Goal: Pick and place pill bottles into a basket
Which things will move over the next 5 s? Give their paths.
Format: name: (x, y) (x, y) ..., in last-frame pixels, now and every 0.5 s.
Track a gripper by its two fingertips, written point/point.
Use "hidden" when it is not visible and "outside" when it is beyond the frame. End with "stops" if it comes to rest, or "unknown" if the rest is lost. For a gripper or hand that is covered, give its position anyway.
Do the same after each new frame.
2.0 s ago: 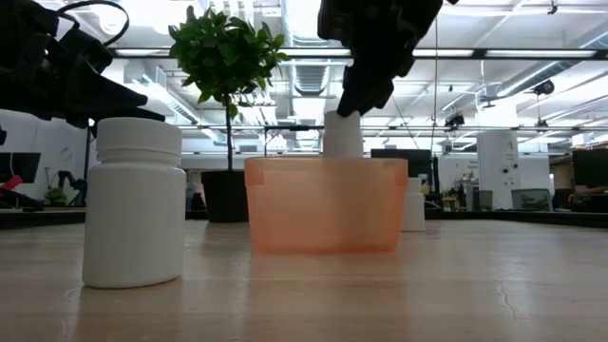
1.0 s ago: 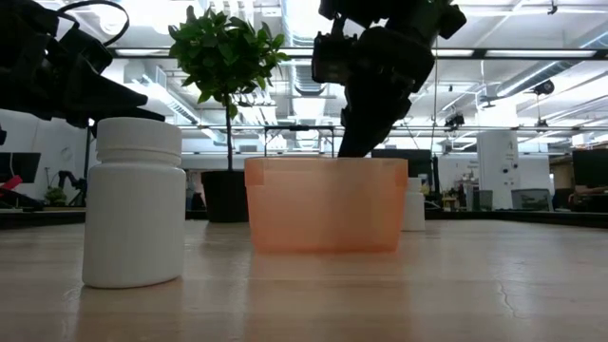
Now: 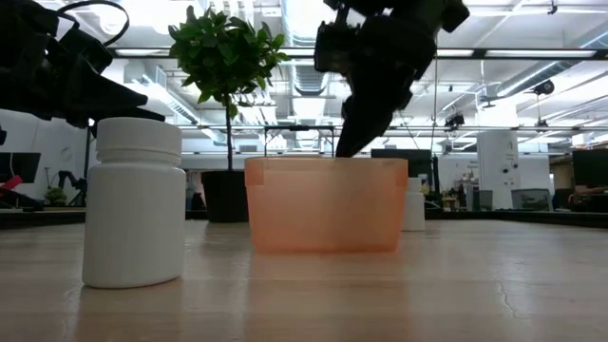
robot's right gripper: (342, 150)/(339, 160) (351, 114)/(353, 128) (375, 110)/(380, 120) (390, 117)/(409, 123) (397, 130)/(412, 137) (413, 129)/(408, 141) (407, 146)/(394, 153) (403, 150)/(390, 156) (418, 162)/(401, 167) (412, 171)/(396, 175) (403, 162)/(377, 169)

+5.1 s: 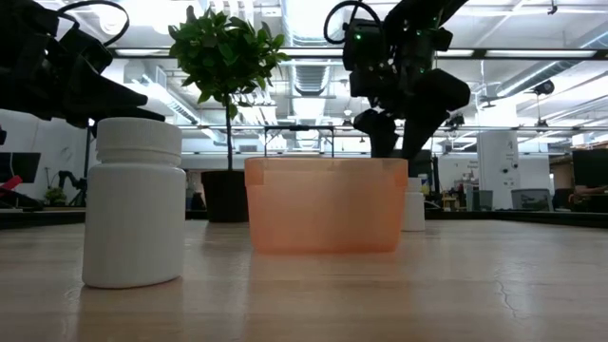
white pill bottle: (410, 204) (410, 204) (410, 204) (409, 204) (409, 204) (402, 181) (390, 142) (361, 128) (328, 121) (320, 121) (312, 122)
robot's right gripper: (404, 163)/(378, 170) (411, 172)/(385, 176) (424, 181)/(398, 184) (422, 185)/(401, 186) (410, 183)/(396, 185) (397, 163)/(388, 166) (387, 116)/(382, 122) (331, 90)/(330, 98) (325, 93)/(323, 101) (325, 79)/(319, 88) (310, 85)/(308, 94)

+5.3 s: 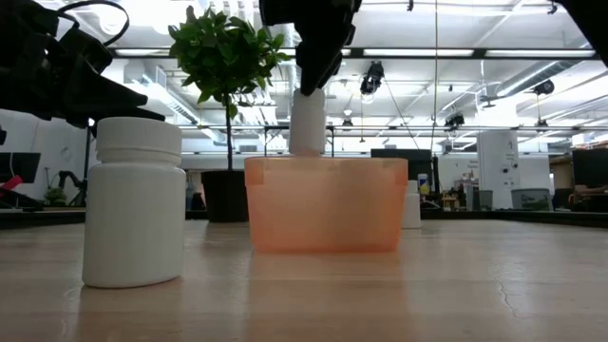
white pill bottle: (307, 123) (297, 156) (286, 178) (279, 180) (282, 189) (287, 199) (289, 205) stops
robot's right gripper: (306, 93)/(306, 101) (286, 126)/(286, 131) (285, 151)/(284, 155) (273, 149)/(274, 153) (282, 163)/(282, 166) (279, 171)/(278, 173) (277, 178)/(276, 179) (275, 178)/(274, 180) (278, 164)/(277, 168) (285, 126)/(294, 136) (323, 142)/(343, 147)

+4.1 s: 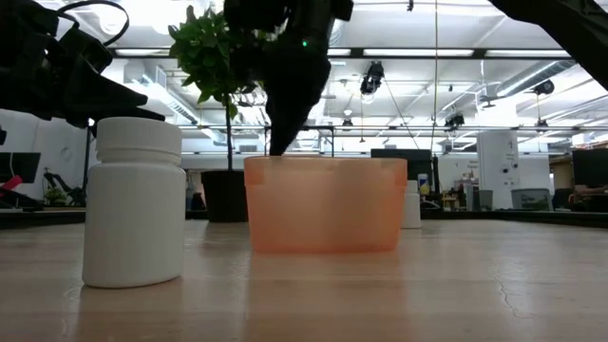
white pill bottle: (408, 204) (408, 204) (408, 204) (408, 204) (408, 204) (408, 204) (408, 204) (407, 204) (404, 202) (399, 196) (393, 171)
robot's right gripper: (275, 152)/(274, 158) (294, 127)/(305, 137) (325, 145)/(346, 149) (373, 143)/(399, 147) (399, 162)/(423, 164) (393, 172)/(415, 174) (389, 180)/(410, 182) (395, 189)/(414, 191) (399, 190)/(410, 191) (395, 181)/(402, 183) (393, 156)/(392, 159)

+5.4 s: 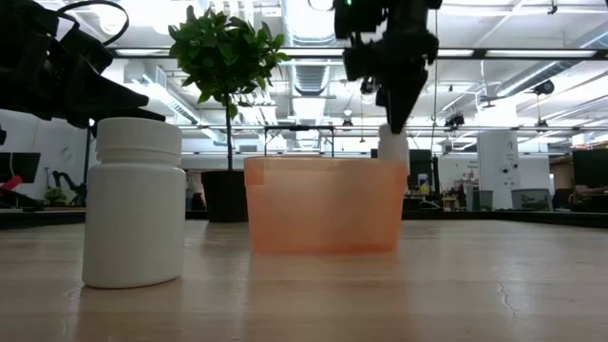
white pill bottle: (393, 150) (348, 122) (332, 128) (332, 158) (331, 181) (330, 199) (328, 201) stops
robot's right gripper: (395, 132)/(393, 137) (362, 105)/(361, 112) (329, 104)/(328, 112) (338, 139)/(335, 145) (335, 159)/(332, 162) (336, 174)/(333, 175) (335, 176)/(331, 177) (335, 175)/(331, 177) (317, 151)/(316, 156) (322, 151)/(319, 155) (291, 67)/(292, 78)

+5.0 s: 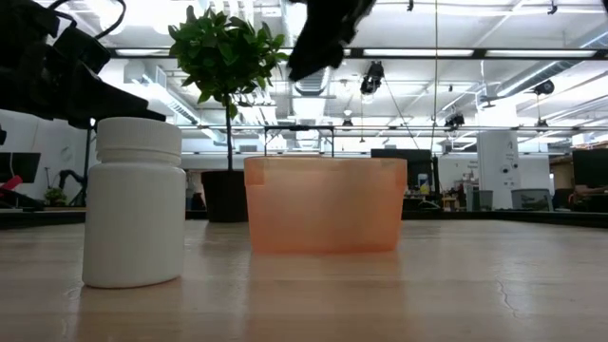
robot's left gripper: (158, 120)/(143, 109) (158, 119)/(143, 109) (158, 119)/(143, 109) (158, 119)/(143, 109) (158, 119)/(143, 109) (159, 120)/(143, 110) (159, 120)/(143, 110) (159, 119)/(143, 109) (158, 119)/(143, 109) (162, 86)/(150, 52) (151, 20)/outside
robot's right gripper: (291, 67)/(292, 78) (391, 17)/(386, 35) outside outside outside outside (492, 14)/(477, 31) (485, 82)/(471, 97) stops

